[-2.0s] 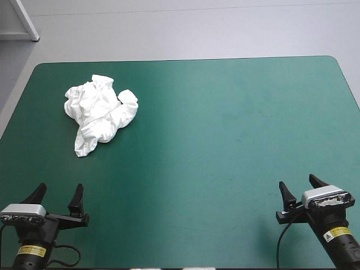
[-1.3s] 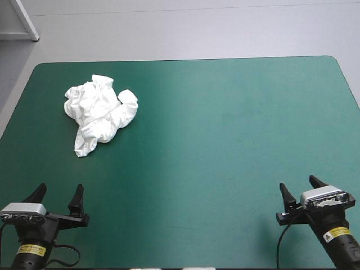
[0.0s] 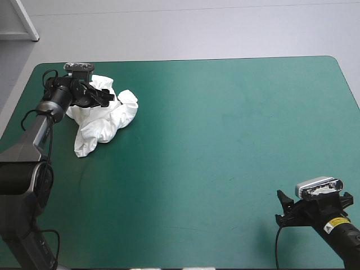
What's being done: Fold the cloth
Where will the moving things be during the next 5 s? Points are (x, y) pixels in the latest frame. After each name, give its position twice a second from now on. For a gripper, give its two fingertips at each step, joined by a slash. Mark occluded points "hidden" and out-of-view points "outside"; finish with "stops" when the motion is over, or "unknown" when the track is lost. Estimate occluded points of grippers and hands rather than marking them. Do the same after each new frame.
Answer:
white T-shirt: (100, 113) (104, 113) (136, 122) (181, 139) (188, 142) stops
left gripper: (86, 100)/(106, 94) (97, 105)/(103, 104) (128, 113)/(131, 113) (186, 131)/(188, 132) (193, 127)/(203, 130) (151, 101)/(170, 102) (116, 90)/(135, 85) (134, 109)/(149, 104) (142, 109)/(149, 106) (145, 110)/(148, 110) (143, 107)/(145, 107)
right gripper: (278, 190)/(308, 183) (279, 189)/(309, 182) (282, 182)/(312, 173) (281, 184)/(311, 175) (281, 187)/(310, 179) (275, 189)/(302, 183) (262, 185)/(286, 180) (246, 179)/(266, 175) (218, 179)/(236, 172) (197, 186)/(213, 178) (190, 184)/(203, 180)

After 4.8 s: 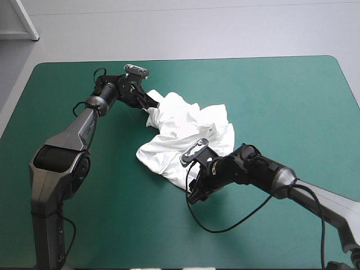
white T-shirt: (188, 141) (188, 140) (187, 139) (182, 118) (174, 81) (173, 103) (180, 127) stops
left gripper: (144, 107)/(146, 107) (142, 107)/(144, 107) (139, 106)/(141, 106) (115, 56)/(118, 57) (46, 8)/(49, 9) (13, 11)/(14, 12) (107, 67)/(110, 68) (96, 66)/(105, 66) (85, 64)/(100, 63) (91, 71)/(108, 68) (110, 84)/(126, 81)
right gripper: (191, 185)/(206, 180) (190, 184)/(199, 180) (191, 180)/(194, 178) (231, 108)/(234, 106) (309, 16)/(312, 14) (326, 6)/(330, 6) (236, 53)/(240, 52) (227, 70)/(236, 68) (218, 87)/(232, 83) (223, 128)/(240, 124) (225, 168)/(241, 164)

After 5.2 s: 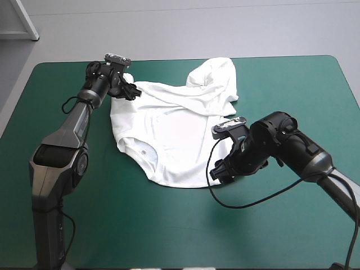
white T-shirt: (179, 126) (179, 126) (179, 126) (179, 126) (178, 123) (175, 111) (174, 99) (172, 87) (176, 97) (182, 113) (184, 120)
left gripper: (119, 93)/(133, 89) (122, 101)/(126, 100) (122, 101)/(125, 101) (122, 101)/(125, 101) (121, 97)/(124, 97) (111, 74)/(113, 74) (77, 40)/(80, 40) (44, 7)/(47, 7) (69, 16)/(72, 16) (109, 36)/(112, 36) (115, 44)/(122, 43)
right gripper: (219, 178)/(235, 174) (208, 184)/(224, 183) (211, 183)/(222, 182) (214, 182)/(220, 181) (218, 175)/(221, 174) (236, 138)/(239, 137) (280, 76)/(283, 75) (323, 13)/(326, 13) (300, 16)/(303, 15) (260, 35)/(263, 35) (240, 47)/(247, 46)

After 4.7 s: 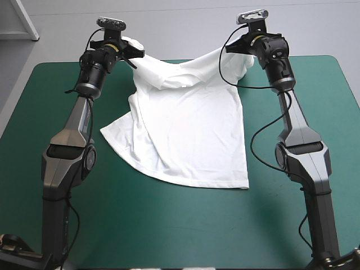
white T-shirt: (184, 120) (184, 121) (184, 121) (184, 121) (184, 121) (184, 121) (184, 121) (184, 121) (183, 112) (181, 94) (180, 76)
left gripper: (125, 44)/(128, 44) (109, 43)/(119, 43) (93, 43)/(109, 41) (95, 77)/(111, 74) (105, 116)/(117, 114) (111, 127)/(122, 131) (110, 130)/(118, 133) (110, 133)/(115, 135) (98, 112)/(101, 113) (72, 59)/(75, 60) (45, 8)/(49, 9)
right gripper: (244, 43)/(247, 42) (237, 50)/(246, 49) (230, 57)/(246, 55) (235, 106)/(254, 104) (245, 155)/(263, 152) (250, 168)/(268, 165) (245, 173)/(257, 171) (241, 179)/(247, 178) (247, 151)/(250, 150) (270, 78)/(273, 77) (292, 8)/(296, 6)

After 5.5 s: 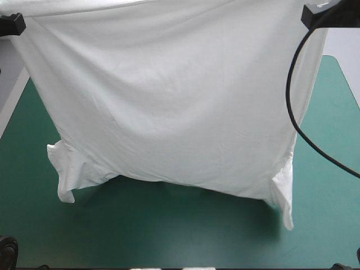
white T-shirt: (173, 93) (170, 88) (176, 41) (179, 58) (181, 84) (181, 112) (180, 143) (178, 166) (178, 171) stops
left gripper: (0, 0)/(0, 0) (56, 0)/(58, 0) (70, 0)/(73, 0) (92, 33)/(95, 33) (113, 71)/(116, 72) (96, 133)/(99, 134) (80, 193)/(83, 193) (71, 226)/(79, 222) (71, 186)/(89, 179) (78, 141)/(94, 136) (87, 136)/(98, 134)
right gripper: (332, 0)/(335, 0) (262, 0)/(265, 0) (280, 0)/(283, 0) (268, 46)/(271, 45) (252, 97)/(254, 96) (271, 148)/(273, 147) (282, 199)/(285, 198) (278, 226)/(286, 232) (274, 214)/(287, 230) (272, 192)/(284, 209) (265, 169)/(276, 185)

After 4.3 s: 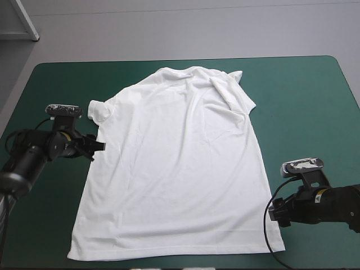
white T-shirt: (178, 171) (178, 171) (178, 171) (178, 171) (178, 171) (178, 171) (174, 154) (169, 125) (165, 72) (171, 46) (173, 65)
left gripper: (73, 143)/(92, 138) (83, 138)/(96, 135) (92, 134)/(100, 132) (101, 129)/(104, 129) (101, 129)/(104, 129) (101, 129)/(104, 129) (92, 108)/(95, 108) (77, 72)/(80, 73) (60, 14)/(62, 15) (70, 3)/(73, 3) (79, 34)/(82, 34)
right gripper: (275, 203)/(287, 221) (268, 180)/(280, 197) (262, 157)/(272, 172) (254, 134)/(263, 148) (243, 119)/(252, 130) (238, 119)/(247, 125) (242, 101)/(249, 104) (249, 68)/(253, 69) (257, 19)/(260, 18) (261, 4)/(264, 4) (254, 36)/(257, 35)

